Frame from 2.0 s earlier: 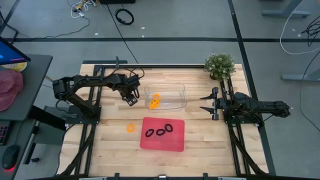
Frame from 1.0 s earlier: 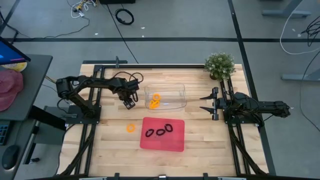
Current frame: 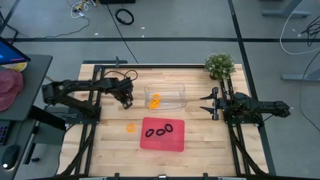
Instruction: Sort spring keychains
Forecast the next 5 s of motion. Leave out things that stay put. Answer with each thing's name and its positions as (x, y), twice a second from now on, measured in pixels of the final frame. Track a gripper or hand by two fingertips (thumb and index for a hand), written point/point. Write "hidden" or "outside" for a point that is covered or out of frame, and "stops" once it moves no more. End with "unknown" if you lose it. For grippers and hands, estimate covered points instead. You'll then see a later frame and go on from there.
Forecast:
black spring keychain: hidden (135, 107) (145, 130) (153, 141) stops
orange spring keychain: (130, 128) (130, 128) (130, 128) hidden (132, 129) (134, 130) (137, 119) (141, 108) (145, 102) (153, 104) (160, 106)
robot's left gripper: (127, 100)/(127, 101) (135, 108)/(135, 108) (144, 123)/(143, 126) (138, 119)/(137, 129) (130, 124)/(130, 132) (131, 127)/(131, 134) (133, 128)/(133, 128) (130, 116)/(130, 117) (151, 97)/(151, 97) (153, 88)/(156, 98) (152, 97)/(154, 108)

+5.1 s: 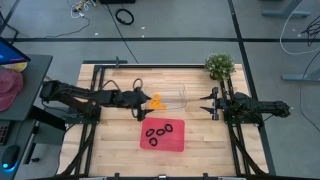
human hand: outside outside outside outside outside outside outside (1, 165)/(11, 150) (0, 162)/(9, 149) (0, 158)/(7, 147) (0, 159)/(7, 148)
robot's left gripper: (152, 99)/(154, 110) (133, 94)/(135, 104) (119, 92)/(119, 103) (124, 102)/(122, 114) (125, 104)/(124, 115) stops

